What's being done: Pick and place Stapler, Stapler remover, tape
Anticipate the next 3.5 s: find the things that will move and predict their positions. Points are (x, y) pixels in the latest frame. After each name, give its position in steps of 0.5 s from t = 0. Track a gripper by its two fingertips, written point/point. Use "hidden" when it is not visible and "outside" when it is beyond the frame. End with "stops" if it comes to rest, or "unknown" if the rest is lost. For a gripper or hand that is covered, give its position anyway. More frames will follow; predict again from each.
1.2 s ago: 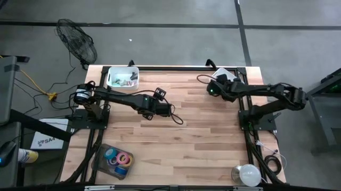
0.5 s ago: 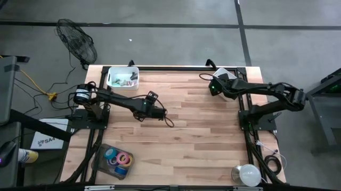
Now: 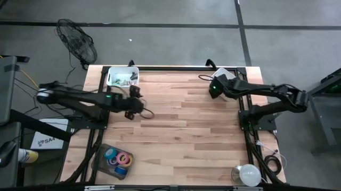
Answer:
robot's left gripper: (143, 96)/(141, 104) (134, 99)/(134, 108) (136, 106)/(135, 115) (135, 107)/(134, 116) (135, 106)/(135, 115) (136, 109)/(135, 118) (136, 110)/(135, 119) unknown
robot's right gripper: (220, 86)/(226, 83) (215, 91)/(221, 87) (205, 103)/(208, 97) (210, 106)/(212, 100) (212, 111)/(213, 105) stops

